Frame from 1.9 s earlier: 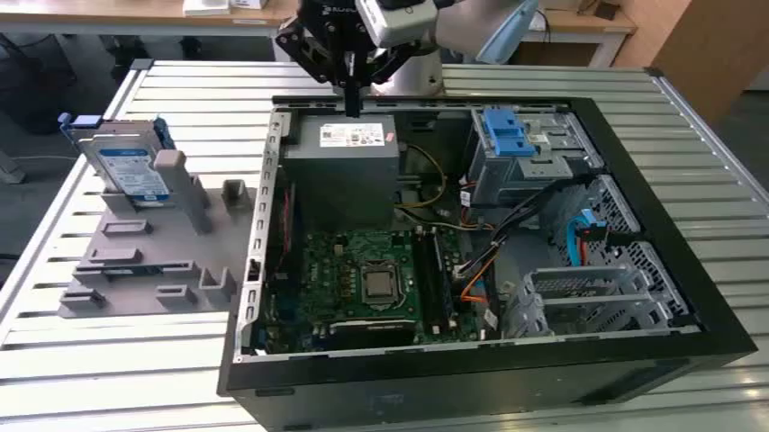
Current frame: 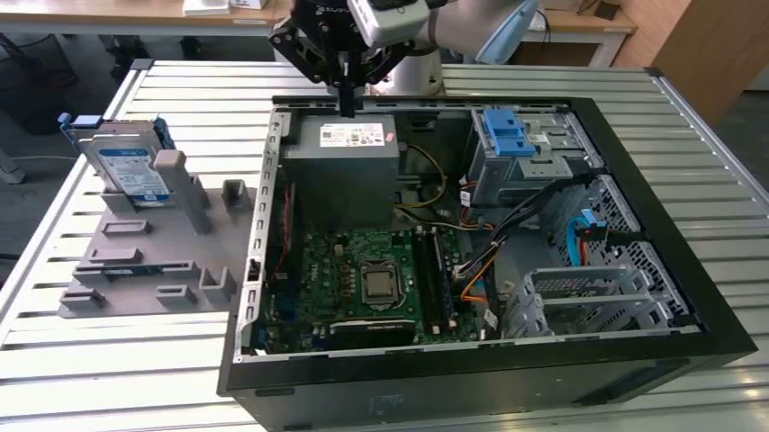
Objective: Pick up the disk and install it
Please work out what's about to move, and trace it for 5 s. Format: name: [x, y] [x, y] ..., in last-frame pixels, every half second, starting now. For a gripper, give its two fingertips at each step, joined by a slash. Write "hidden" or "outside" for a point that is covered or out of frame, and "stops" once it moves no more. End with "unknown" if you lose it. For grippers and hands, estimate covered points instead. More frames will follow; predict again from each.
gripper: [350, 114]/[350, 114] [348, 114]/[347, 114] [345, 114]/[344, 114] [343, 114]/[342, 114] [340, 113]/[340, 113] [337, 113]/[336, 113] [333, 112]/[333, 112] [330, 111]/[330, 111] [327, 111]/[326, 111] [323, 110]/[323, 110] [320, 110]/[319, 110]

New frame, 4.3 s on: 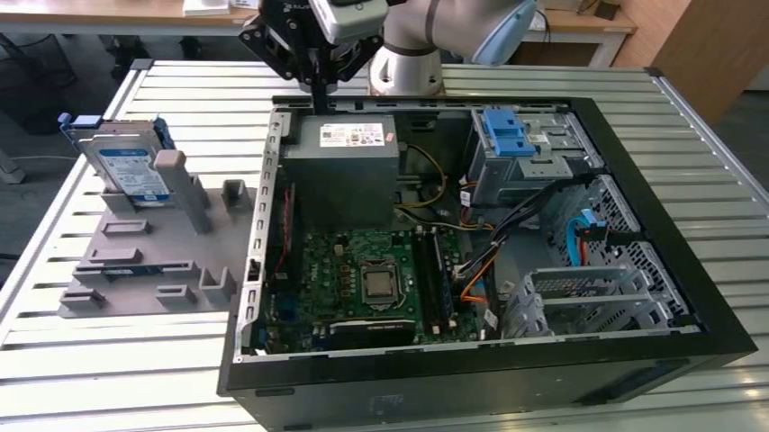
gripper: [325, 111]/[324, 111] [321, 110]/[321, 110] [318, 109]/[317, 109] [315, 109]/[314, 109] [315, 109]/[314, 109] [313, 108]/[313, 108] [310, 108]/[310, 108] [307, 107]/[306, 107] [303, 106]/[302, 106] [299, 105]/[298, 105] [294, 105]/[294, 105]

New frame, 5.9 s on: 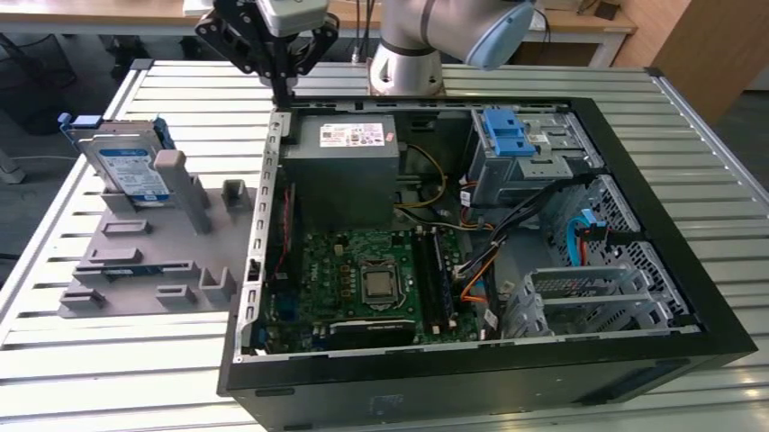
gripper: [288, 104]/[287, 104] [285, 104]/[284, 104] [281, 104]/[281, 104] [278, 103]/[278, 103] [275, 103]/[274, 103] [271, 102]/[271, 102] [271, 102]/[270, 102] [270, 102]/[269, 102] [266, 102]/[266, 102] [262, 102]/[261, 102] [260, 103]/[259, 103]

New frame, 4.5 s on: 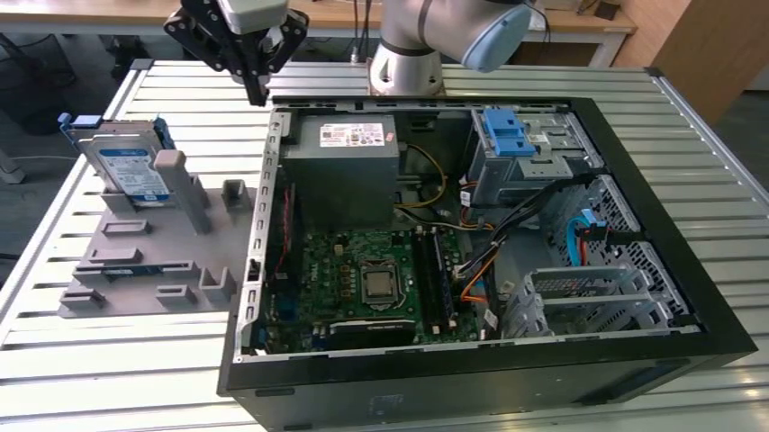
gripper: [262, 102]/[261, 102] [260, 103]/[259, 103] [257, 103]/[256, 103] [253, 103]/[253, 103] [250, 103]/[249, 103] [245, 103]/[244, 103] [239, 101]/[239, 101] [234, 100]/[234, 100] [230, 99]/[229, 98] stops

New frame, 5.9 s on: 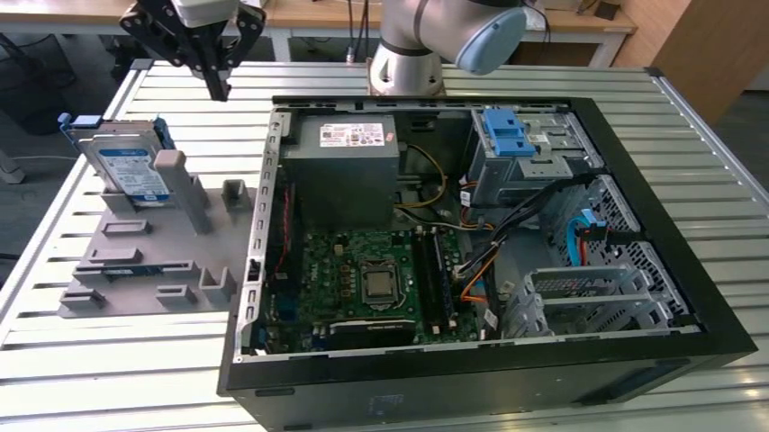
gripper: [224, 98]/[223, 98] [220, 97]/[219, 97] [214, 95]/[214, 95] [208, 95]/[208, 95] [201, 94]/[201, 94] [193, 94]/[193, 94] [186, 94]/[186, 94] [178, 93]/[178, 93] [171, 94]/[170, 94] stops

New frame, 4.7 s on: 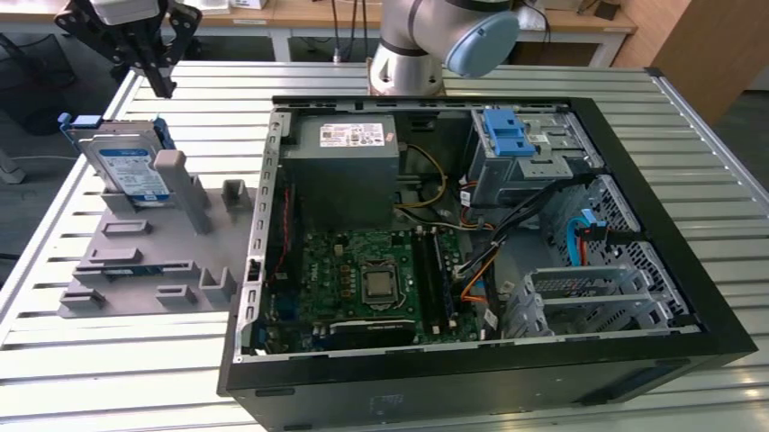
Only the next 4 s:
gripper: [168, 94]/[168, 94] [166, 94]/[166, 94] [160, 95]/[160, 95] [157, 97]/[157, 97] [151, 99]/[151, 99] [143, 101]/[143, 101] [133, 101]/[132, 101] [120, 100]/[119, 100] [110, 99]/[110, 99]

